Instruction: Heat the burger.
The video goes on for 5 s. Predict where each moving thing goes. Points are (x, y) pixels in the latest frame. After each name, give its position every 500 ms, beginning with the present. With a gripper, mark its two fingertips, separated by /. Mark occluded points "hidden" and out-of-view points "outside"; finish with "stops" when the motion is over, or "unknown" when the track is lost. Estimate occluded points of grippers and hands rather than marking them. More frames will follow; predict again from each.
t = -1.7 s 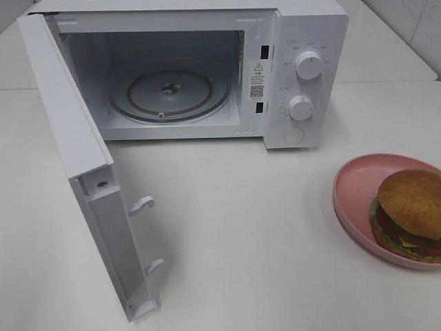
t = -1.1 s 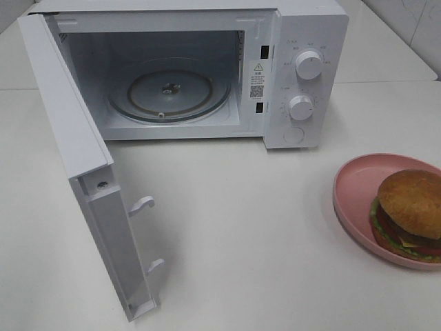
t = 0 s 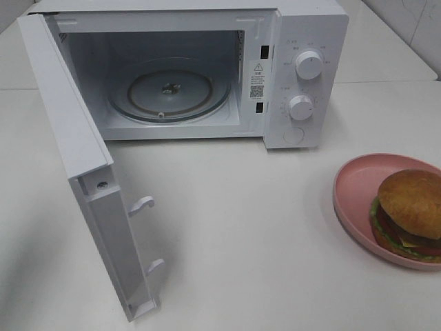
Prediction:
white microwave door: (87, 159) (109, 145) (131, 131) (146, 107) (155, 85) stops
black robot gripper: outside outside (111, 158)/(93, 129) (178, 137)/(158, 112) (244, 114)/(222, 95) (278, 106)/(247, 98) (275, 103)/(244, 108) (218, 87)/(186, 106) (136, 62)/(101, 94) (49, 50)/(19, 105) outside

